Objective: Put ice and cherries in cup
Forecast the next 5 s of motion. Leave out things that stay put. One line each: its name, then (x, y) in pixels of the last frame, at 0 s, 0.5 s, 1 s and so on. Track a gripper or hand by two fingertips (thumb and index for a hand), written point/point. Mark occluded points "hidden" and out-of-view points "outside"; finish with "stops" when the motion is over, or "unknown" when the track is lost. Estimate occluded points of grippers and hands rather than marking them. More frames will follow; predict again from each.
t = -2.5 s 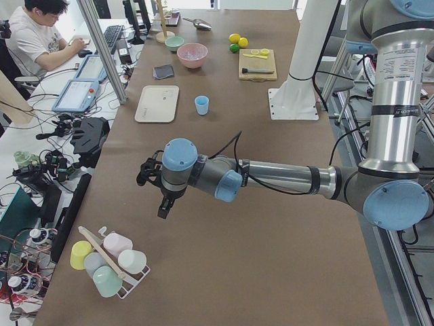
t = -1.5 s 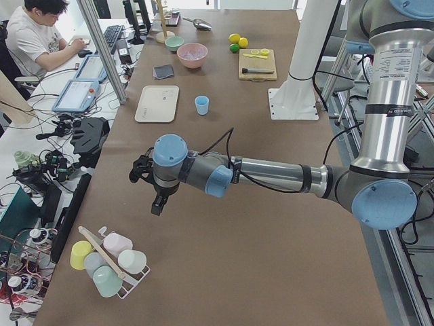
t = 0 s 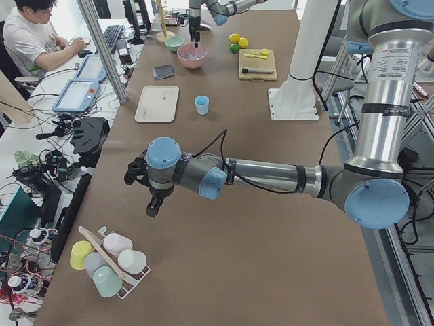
stick with green handle: (34, 68) (51, 46) (59, 36) (65, 28) (71, 20) (71, 18) (66, 18) (62, 18) stops
hand on the left: (83, 41)/(87, 43) (83, 41)/(87, 44) (81, 38)/(86, 42) (79, 36)/(84, 39) (78, 33)/(83, 37) (76, 32)/(83, 36) (73, 32)/(81, 35) (70, 31)/(78, 34) (68, 30)/(76, 31) stops
hand on the right: (70, 43)/(73, 41) (61, 33)/(65, 35) outside outside outside outside outside (63, 2)/(61, 0) (60, 2)/(57, 0) stops
robot's left gripper: (155, 213)/(166, 191) (154, 212)/(165, 191) (154, 213)/(165, 191) (153, 213)/(164, 192) (153, 217)/(164, 195) (152, 220)/(164, 198) (153, 221)/(164, 199) (153, 221)/(164, 199) stops
robot's right gripper: (192, 44)/(188, 39) (190, 53)/(186, 46) (191, 56)/(186, 49) (191, 57)/(187, 50) (190, 57)/(187, 52) (189, 56)/(188, 54) (188, 55)/(188, 53) (188, 55)/(186, 51) stops

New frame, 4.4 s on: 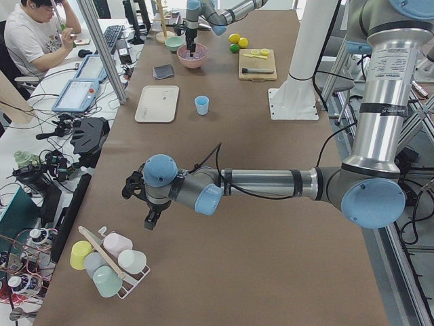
clear ice cube: (191, 56) (191, 56) (191, 56) (190, 54) (190, 57) (191, 68) (192, 78) (196, 85) (200, 93) (203, 96) hidden
robot's left gripper: (153, 224)/(164, 202) (153, 225)/(164, 202) (153, 225)/(164, 203) (153, 227)/(164, 205) (153, 227)/(164, 205) (150, 221)/(162, 199) (150, 208)/(163, 189) stops
robot's right gripper: (187, 54)/(184, 47) (187, 56)/(184, 49) (187, 56)/(184, 50) (186, 55)/(184, 51) (184, 50)/(182, 47) (183, 59)/(183, 56) (193, 80)/(192, 76) (197, 89)/(197, 85) (199, 94)/(199, 90) (200, 96)/(199, 92) (201, 97)/(199, 88)

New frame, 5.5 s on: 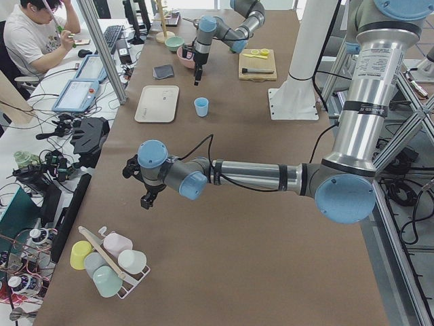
clear ice cube: hidden hidden (198, 56) (198, 56) (198, 56) (198, 56) (198, 56) (197, 59) (195, 63) (197, 77) (201, 93)
hand on the right: (63, 2)/(60, 0) (73, 20)/(75, 20) (83, 36)/(89, 38) stops
robot's left gripper: (151, 205)/(164, 186) (152, 206)/(165, 187) (152, 207)/(165, 188) (152, 208)/(165, 189) (152, 209)/(165, 190) (152, 209)/(165, 190) (154, 211)/(166, 192) (154, 211)/(167, 192) (153, 206)/(166, 187) (157, 193)/(170, 176) (159, 189)/(172, 173)
robot's right gripper: (193, 83)/(192, 75) (187, 59)/(183, 51) (190, 51)/(184, 44) (194, 54)/(188, 48) (195, 56)/(190, 50) (195, 56)/(191, 52) (194, 55)/(192, 53) (192, 53)/(191, 51) (189, 57)/(188, 56) (195, 80)/(195, 77) (197, 93)/(197, 90)

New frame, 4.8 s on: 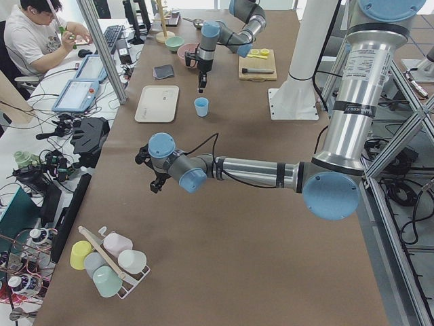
dark red cherry: hidden hidden hidden hidden (196, 169) (196, 169) (196, 169) (196, 169) (195, 167) (194, 166) (194, 149)
robot's left gripper: (159, 189)/(172, 173) (160, 188)/(173, 172) (161, 187)/(174, 171) (162, 185)/(175, 169) (178, 174)/(189, 158) (191, 169)/(199, 154) (193, 171)/(201, 157) (191, 175)/(199, 162) (192, 174)/(196, 166) (193, 170)/(195, 166) (192, 130)/(193, 126)
robot's right gripper: (197, 91)/(197, 88) (199, 96)/(198, 93) (199, 98)/(199, 95) (200, 99)/(199, 95) (191, 87)/(191, 79) (189, 51)/(187, 46) (199, 26)/(194, 22) (206, 12)/(201, 10) stops

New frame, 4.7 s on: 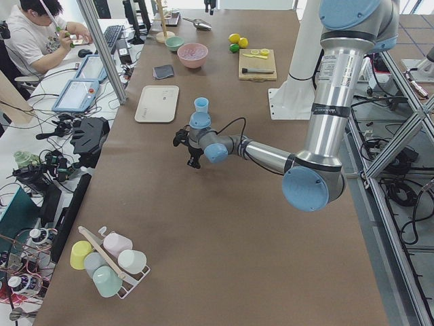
dark red cherry: (194, 166) (194, 139) (195, 112) (196, 100) (197, 102) (199, 105) hidden hidden hidden hidden hidden
robot's left gripper: (193, 161)/(196, 157) (192, 113)/(193, 109) (195, 98)/(196, 94) (196, 103)/(197, 100) (200, 105)/(200, 102) (198, 106)/(200, 98) (183, 114)/(186, 101) (158, 171)/(168, 155) (175, 231)/(187, 209) (171, 230)/(184, 207) (146, 226)/(160, 204)
robot's right gripper: (207, 12)/(202, 9) (207, 13)/(202, 10) (209, 13)/(204, 10) (211, 14)/(206, 11) stops

